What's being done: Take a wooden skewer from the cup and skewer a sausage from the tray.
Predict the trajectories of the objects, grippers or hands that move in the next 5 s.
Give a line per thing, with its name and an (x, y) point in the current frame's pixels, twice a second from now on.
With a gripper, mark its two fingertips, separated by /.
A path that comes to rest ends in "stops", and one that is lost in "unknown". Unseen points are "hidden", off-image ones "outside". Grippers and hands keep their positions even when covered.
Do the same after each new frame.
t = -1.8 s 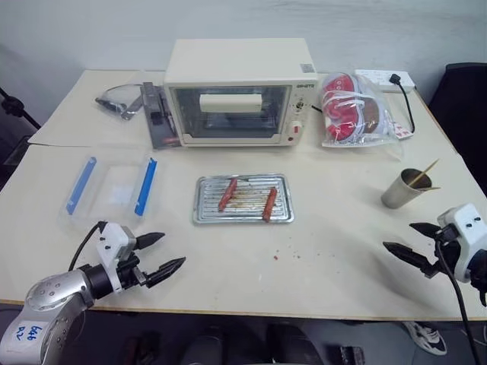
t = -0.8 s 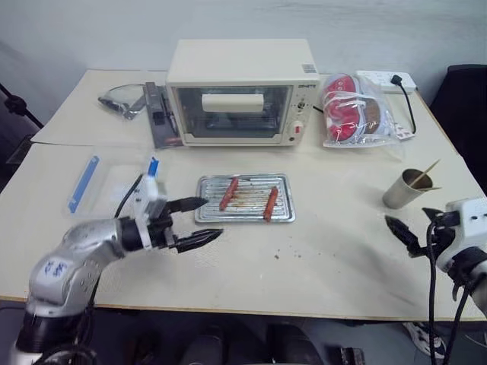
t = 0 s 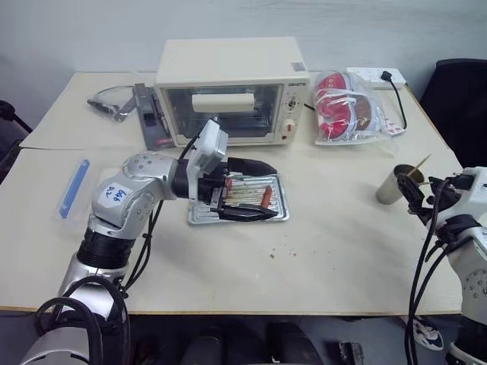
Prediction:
wooden skewer: (406, 189) (409, 189) (420, 172) (362, 158) (290, 160) (257, 164) stops
left gripper: (278, 172)/(279, 213) (280, 172)/(281, 214) (276, 174)/(276, 216) (248, 165)/(257, 203) (230, 165)/(246, 202) (227, 166)/(240, 191) (235, 162)/(243, 176) (242, 162)/(247, 171) (245, 165)/(250, 171) (246, 161)/(253, 171) (248, 157)/(255, 169)
right gripper: (397, 174)/(429, 177) (405, 177)/(417, 176) (435, 163)/(438, 157) (391, 139)/(390, 134) (316, 137)/(316, 133) (281, 140)/(280, 137) stops

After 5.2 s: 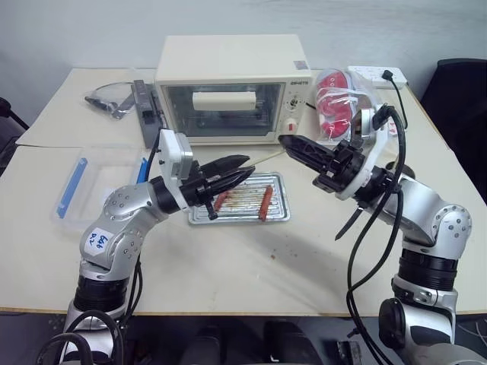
wooden skewer: (255, 163) (239, 163) (205, 174) (182, 192) (185, 192) (188, 190) (188, 189) (188, 189) (189, 188) (194, 186) (214, 197)
red sausage: (266, 203) (264, 203) (261, 204) (262, 204) (260, 205) (257, 204) (257, 202) (256, 201) (261, 194) (273, 175) (280, 184)
left gripper: (250, 157)/(256, 167) (227, 164)/(232, 170) (187, 180)/(191, 184) (169, 195)/(172, 199) (172, 194)/(175, 199) (175, 192)/(178, 197) (174, 192)/(177, 197) (174, 192)/(177, 197) (175, 190)/(178, 195) (178, 187)/(181, 193) (196, 197)/(198, 203)
right gripper: (279, 139)/(279, 136) (283, 157)/(283, 154) (276, 188)/(277, 185) (260, 202)/(270, 195) (253, 201)/(267, 195) (244, 203)/(263, 197) (243, 210)/(264, 199) (253, 206)/(262, 199) (258, 199)/(265, 192) (272, 179)/(276, 171) (279, 189)/(278, 179)

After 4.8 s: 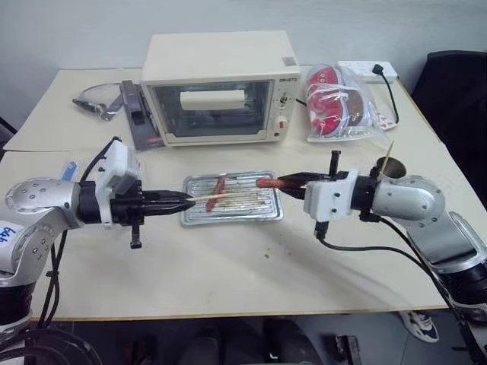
wooden skewer: (212, 197) (219, 197) (226, 196) (228, 197) (227, 198) (240, 195) (238, 197) (202, 193) (134, 177) (89, 185) (91, 185)
red sausage: (279, 183) (280, 186) (281, 189) (281, 192) (279, 195) (275, 191) (264, 192) (225, 184) (151, 165) (101, 171) (102, 174)
left gripper: (194, 198)/(196, 203) (201, 196)/(202, 202) (208, 195)/(209, 201) (210, 195)/(211, 201) (210, 195)/(211, 201) (222, 193)/(224, 199) (220, 195)/(222, 201) (187, 197)/(190, 202) (120, 188)/(125, 191) (78, 197)/(84, 198) (80, 195)/(87, 196)
right gripper: (279, 189)/(278, 178) (279, 191)/(278, 180) (280, 193)/(278, 182) (279, 196)/(278, 186) (278, 199)/(276, 188) (275, 196)/(272, 184) (273, 196)/(272, 173) (282, 182)/(285, 154) (276, 176)/(281, 147) (268, 179)/(277, 137) (265, 178)/(278, 126)

